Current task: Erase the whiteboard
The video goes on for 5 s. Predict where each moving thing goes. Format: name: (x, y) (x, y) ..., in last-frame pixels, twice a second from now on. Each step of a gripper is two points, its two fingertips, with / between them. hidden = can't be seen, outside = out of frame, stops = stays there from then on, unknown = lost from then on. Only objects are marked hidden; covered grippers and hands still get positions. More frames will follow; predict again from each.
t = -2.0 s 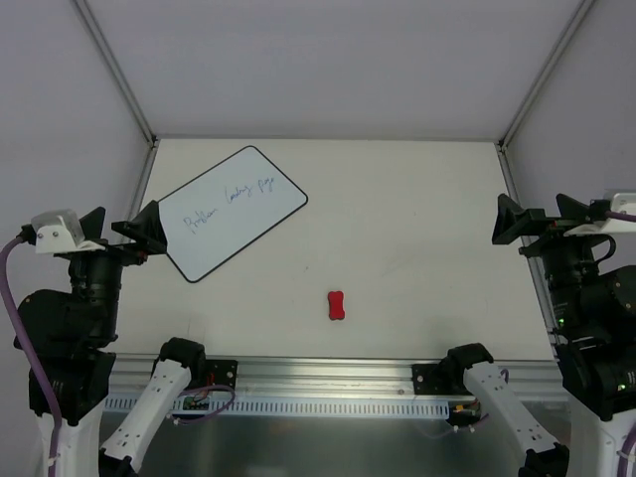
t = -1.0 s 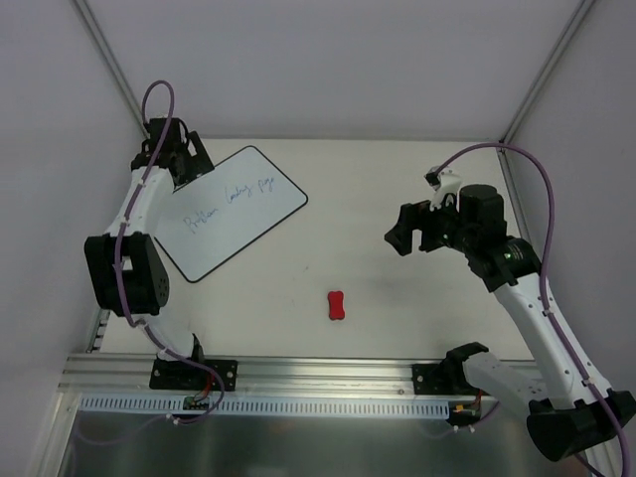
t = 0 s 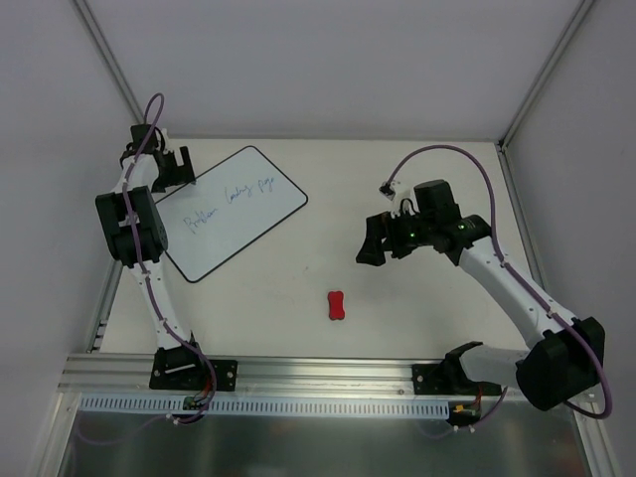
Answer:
black-rimmed whiteboard: (224, 210) (224, 210) (224, 210) (224, 210) (224, 210) (224, 210) (224, 210) (225, 211) (251, 221) (283, 230) (311, 238)
robot's left gripper: (165, 189)/(193, 182) (162, 195)/(191, 187) (163, 201)/(193, 194) (153, 192)/(182, 181) (154, 200)/(176, 184) (154, 199)/(174, 182) (153, 197)/(172, 182) (160, 200)/(173, 188) (195, 205)/(210, 195) (226, 216)/(242, 208) (260, 223)/(277, 219)
robot's right gripper: (357, 259)/(380, 248) (353, 259)/(376, 248) (353, 259)/(376, 249) (355, 261)/(377, 250) (355, 263)/(378, 253) (356, 265)/(379, 257) (357, 266)/(380, 259) (358, 268)/(382, 260) (359, 268)/(382, 259) (361, 274)/(383, 264) (367, 276)/(393, 266)

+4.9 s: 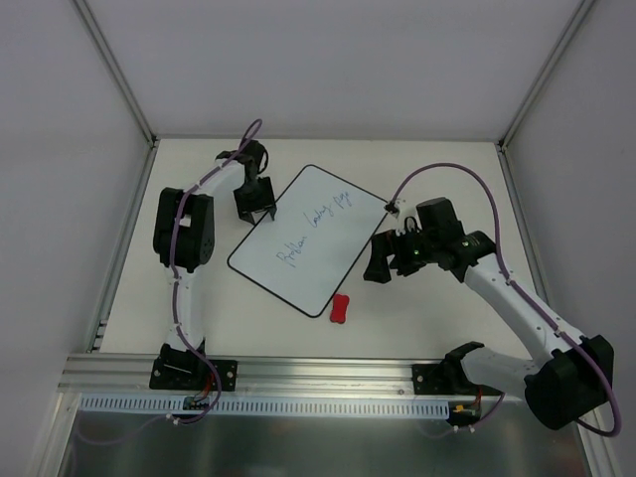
red bone-shaped eraser: (339, 308) (340, 309) (341, 310) (341, 310) (341, 310) (341, 310) (345, 311) (335, 283) (326, 244) (312, 236) (302, 244)
robot's left gripper: (256, 223)/(273, 218) (266, 204)/(288, 201) (242, 214)/(267, 206) (218, 243)/(251, 232) (212, 268)/(244, 257) (211, 269)/(244, 259) (212, 268)/(245, 257) (222, 272)/(252, 262) (235, 266)/(263, 256) (244, 269)/(253, 265) (247, 266)/(255, 263)
robot's right gripper: (365, 276)/(389, 265) (349, 290)/(374, 278) (337, 284)/(363, 279) (339, 298)/(363, 299) (335, 302)/(351, 306) (336, 305)/(348, 309) (340, 309)/(352, 313) (334, 282)/(344, 281) (327, 236)/(335, 230) (306, 239)/(313, 233) (297, 248)/(303, 242)

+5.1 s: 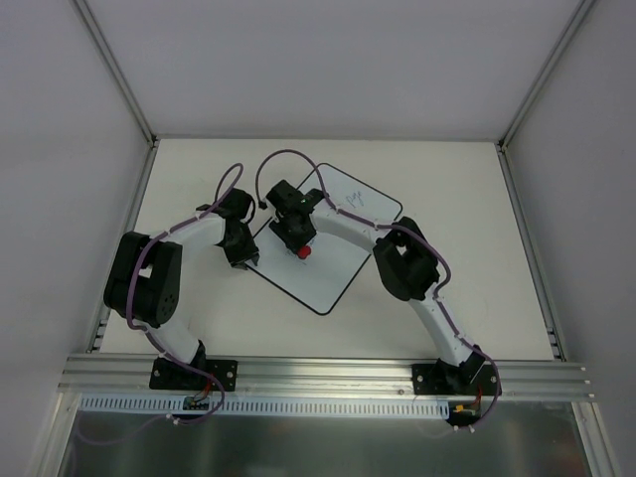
red bone-shaped eraser: (300, 246) (310, 249) (343, 226) (338, 229) (306, 247) (319, 235) (309, 232) (298, 245) (324, 261) (330, 261) (330, 261)
robot's left gripper: (247, 266)/(255, 263) (251, 264)/(256, 262) (252, 257)/(259, 253) (258, 245)/(261, 244) (260, 245)/(262, 245) (262, 246)/(263, 245) (263, 246)/(264, 245) (262, 248)/(263, 248) stops
robot's right gripper: (295, 252)/(301, 246) (314, 244)/(322, 241) (341, 227)/(349, 225) (334, 232)/(343, 229) (301, 252)/(309, 247) (315, 237)/(324, 236) (311, 232)/(319, 230) (278, 253)/(286, 251) (324, 264)/(332, 263) (322, 263)/(337, 260) (322, 262)/(337, 259)

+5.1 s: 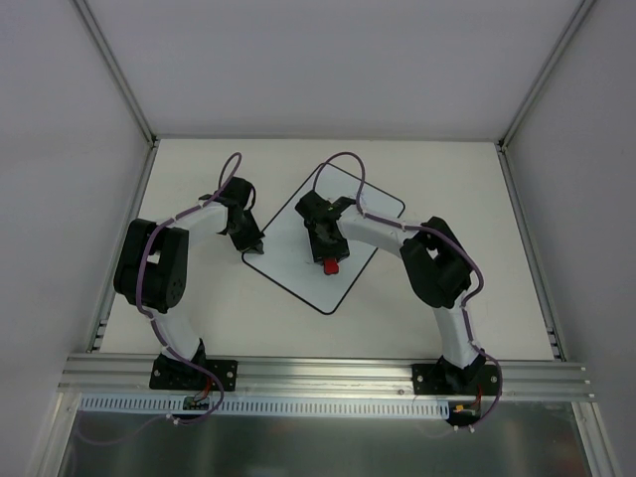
red bone-shaped eraser: (330, 261) (330, 261) (331, 261) (304, 256) (302, 243) (298, 242) (298, 247) (309, 249) (303, 259) (320, 263) (311, 287)
robot's right gripper: (323, 262)/(337, 259) (324, 262)/(338, 260) (326, 262)/(336, 260) (292, 258)/(301, 256) (305, 240)/(314, 239) (291, 242)/(299, 240) (283, 250)/(292, 248) (316, 254)/(325, 252) (294, 265)/(303, 262) (326, 259)/(335, 257) (305, 290)/(313, 286)

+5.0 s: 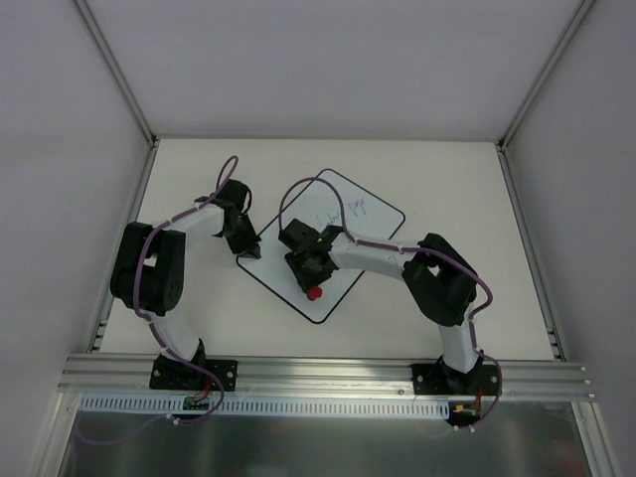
red bone-shaped eraser: (311, 287) (326, 271) (340, 217) (343, 221) (343, 220) (344, 220) (326, 225) (321, 227) (354, 217) (323, 233) (375, 220)
robot's left gripper: (257, 256)/(259, 255) (252, 251)/(256, 249) (270, 249)/(274, 248) (273, 255)/(276, 254) (275, 258)/(277, 258) stops
robot's right gripper: (305, 290)/(313, 286) (329, 268)/(337, 265) (337, 219)/(346, 217) (340, 221)/(348, 219) (339, 221)/(350, 218) (340, 218)/(348, 216) (320, 224)/(327, 222) (321, 222)/(328, 220) (350, 213)/(357, 212) (318, 233)/(325, 231) (372, 218)/(379, 218)

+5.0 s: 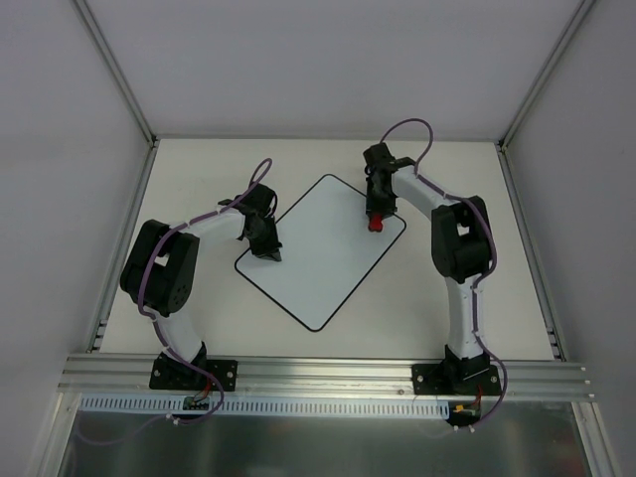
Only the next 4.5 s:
red bone-shaped eraser: (376, 220) (326, 225) (333, 219) (383, 212) (422, 230) (461, 247) stops
robot's left gripper: (278, 258)/(280, 258) (279, 259)/(280, 258) (278, 260)/(280, 259) (278, 260)/(280, 259) (277, 240)/(280, 239) (240, 211)/(247, 209) (173, 214)/(214, 204) (94, 213)/(145, 200) (55, 257)/(108, 243) unknown
robot's right gripper: (372, 218)/(379, 218) (307, 226)/(314, 224) (332, 211)/(339, 211) (375, 211)/(382, 212) (423, 215)/(430, 218) (458, 243)/(467, 248) (464, 213)/(493, 234) (527, 174)/(574, 195) (527, 209)/(580, 225) unknown

